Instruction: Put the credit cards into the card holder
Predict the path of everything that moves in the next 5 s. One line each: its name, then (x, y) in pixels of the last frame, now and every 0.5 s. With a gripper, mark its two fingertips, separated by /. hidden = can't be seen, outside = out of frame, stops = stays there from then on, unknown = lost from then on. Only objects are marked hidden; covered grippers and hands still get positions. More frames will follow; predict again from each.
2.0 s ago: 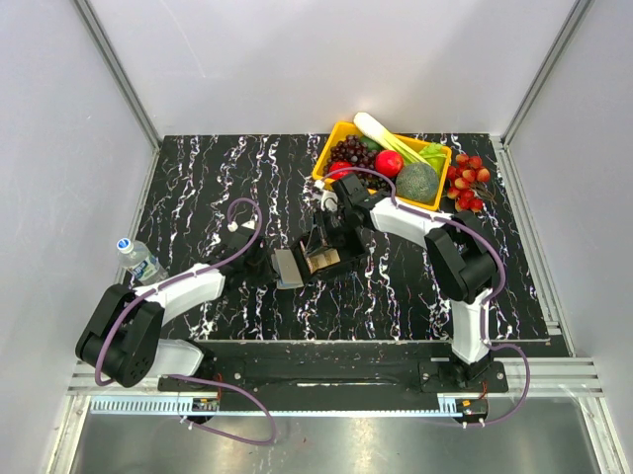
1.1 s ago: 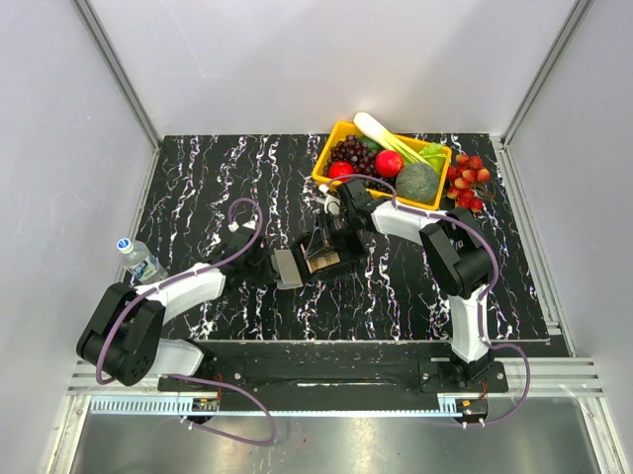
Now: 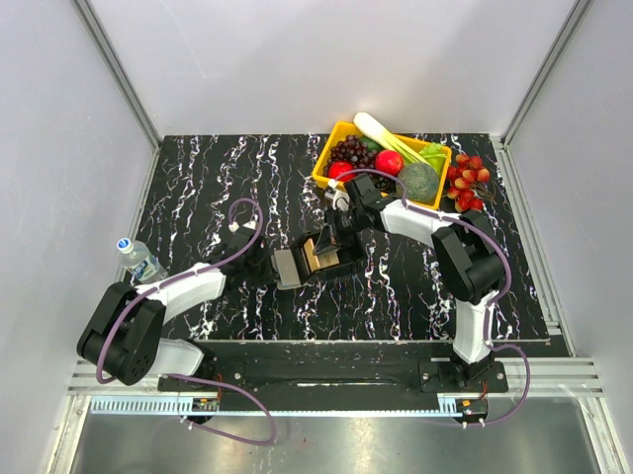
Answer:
robot's left gripper: (278, 277)/(278, 277) (279, 277)/(279, 277) (279, 277)/(279, 277) (279, 277)/(279, 277) (279, 277)/(279, 277) (280, 277)/(280, 277) (283, 274)/(283, 274) (285, 271)/(285, 271) (288, 267)/(288, 267) stops
robot's right gripper: (315, 253)/(315, 253) (309, 257)/(309, 257) (302, 259)/(302, 259) (305, 256)/(305, 256) (316, 251)/(316, 251) (319, 248)/(319, 248) (325, 248)/(341, 246) (328, 255)/(328, 255) (321, 248)/(321, 248) (317, 250)/(317, 250) (314, 250)/(314, 250)

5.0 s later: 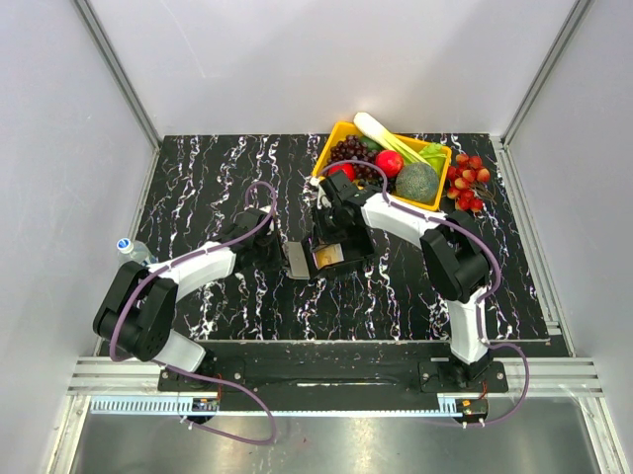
black card box: (338, 251) (338, 251) (338, 251) (338, 251) (340, 251) (351, 251) (361, 249) stops
stack of gold credit cards: (327, 255) (327, 255) (328, 255) (329, 255) (329, 253) (339, 254) (349, 255) (349, 252) (346, 249) stops
robot's left gripper: (289, 266)/(289, 266) (289, 266)/(289, 266) (288, 265)/(288, 265) (275, 266)/(287, 263) (256, 244)/(279, 238) (293, 245)/(317, 242) (311, 253)/(335, 250) (326, 258)/(343, 254) (328, 255)/(339, 252) stops
robot's right gripper: (313, 250)/(313, 250) (311, 252)/(311, 252) (306, 254)/(306, 254) (315, 249)/(318, 248) (346, 253)/(352, 253) (357, 258)/(371, 257) (348, 257)/(370, 258) (349, 253)/(355, 254) (352, 246)/(352, 246) (349, 246)/(349, 246) (341, 246)/(345, 246)

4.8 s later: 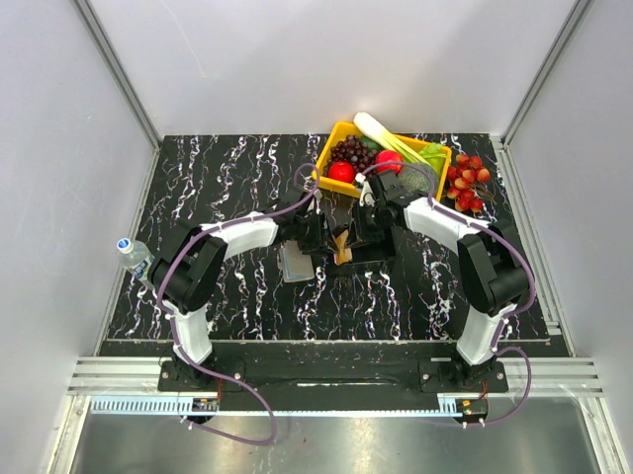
robot's right gripper: (346, 246)/(348, 246) (337, 245)/(342, 245) (340, 243)/(341, 243) (342, 240)/(345, 240) (347, 237)/(359, 237) (346, 243)/(362, 244) (342, 244)/(351, 246) (338, 238)/(344, 239) (353, 243)/(366, 245) (345, 247)/(358, 250) (346, 245)/(348, 245)

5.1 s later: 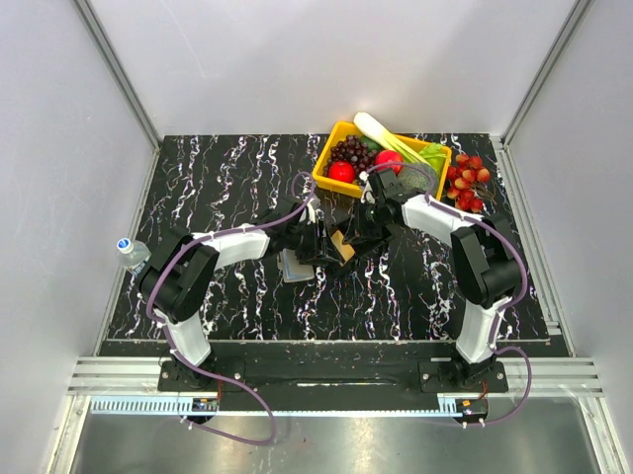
stack of gold credit cards: (342, 246) (340, 248) (338, 251) (338, 252) (337, 253) (333, 253) (331, 252) (331, 250) (328, 248) stops
silver credit card: hidden hidden hidden hidden (338, 251) (335, 251) (333, 250) (334, 245) (338, 235) (339, 226) (319, 228)
robot's left gripper: (328, 262)/(340, 259) (328, 261)/(337, 259) (328, 260)/(336, 258) (326, 259)/(333, 257) (322, 254)/(328, 253) (320, 255)/(326, 253) (320, 255)/(326, 254) (320, 255)/(326, 254) (317, 252)/(324, 250) (299, 241)/(317, 238) (262, 256)/(285, 249)
robot's right gripper: (345, 243)/(345, 243) (340, 245)/(342, 245) (338, 252)/(343, 252) (335, 255)/(343, 254) (332, 256)/(341, 255) (327, 251)/(334, 251) (329, 250)/(330, 250) (337, 242)/(337, 242) (347, 229)/(347, 229) (345, 224)/(345, 224) (325, 225)/(325, 225)

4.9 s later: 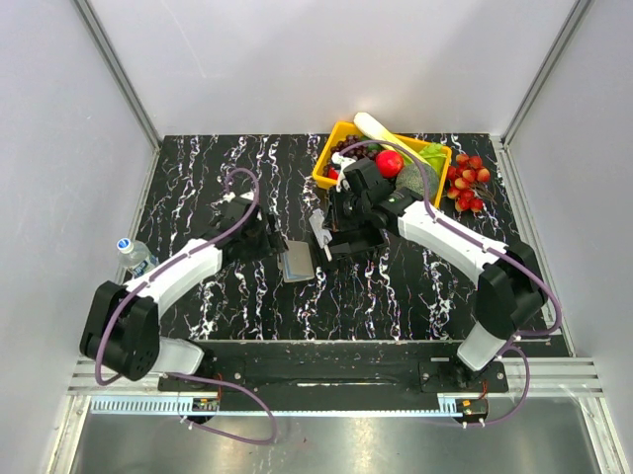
grey card holder with blue sleeves: (297, 262) (297, 262) (296, 261) (295, 258) (286, 265) (283, 268) (282, 268) (281, 270) (281, 271) (287, 268) (294, 265)
silver credit card: (319, 228) (319, 228) (318, 229) (317, 229) (312, 235) (308, 245) (304, 253) (300, 258) (295, 259) (300, 251) (304, 243)
robot's left gripper: (262, 255)/(285, 247) (266, 265)/(284, 260) (274, 259)/(276, 258) (277, 246)/(277, 246) (274, 260)/(274, 260) (251, 270)/(251, 270) (248, 279)/(248, 279) (250, 280)/(250, 280) (253, 279)/(253, 279) (258, 272)/(258, 272) (262, 266)/(262, 266)
robot's right gripper: (325, 225)/(325, 225) (325, 225)/(325, 225) (324, 227)/(324, 227) (322, 226)/(322, 226) (315, 229)/(315, 229) (312, 241)/(312, 241) (308, 249)/(308, 249) (305, 253)/(305, 253) (295, 255)/(295, 255) (307, 244)/(307, 244) (307, 240)/(307, 240)

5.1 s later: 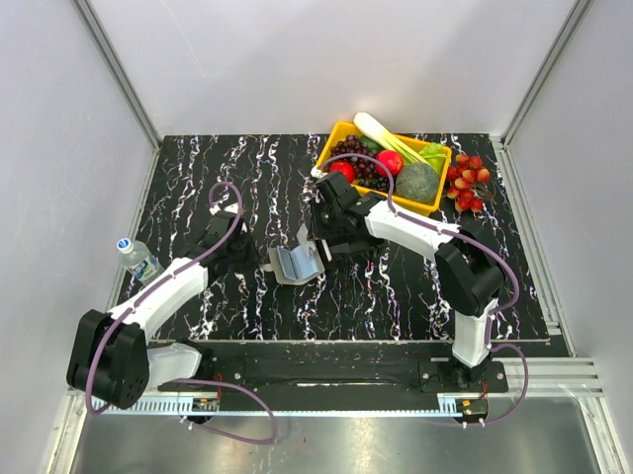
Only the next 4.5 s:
silver credit card: (306, 241) (305, 233) (303, 233) (303, 235) (301, 243) (307, 248) (305, 240) (300, 254) (298, 264) (299, 264)
robot's left gripper: (262, 261)/(262, 261) (264, 259)/(264, 259) (263, 259)/(263, 259) (259, 279)/(259, 279) (259, 276)/(259, 276) (259, 273)/(259, 273) (260, 268)/(260, 268) (260, 269)/(260, 269) (260, 269)/(264, 268) (256, 279)/(274, 270)
robot's right gripper: (310, 237)/(310, 237) (309, 229)/(309, 229) (307, 230)/(307, 230) (307, 231)/(307, 231) (305, 239)/(305, 239) (311, 243)/(311, 243) (313, 234)/(313, 234) (303, 249)/(303, 249) (300, 262)/(300, 262) (303, 261)/(303, 261)

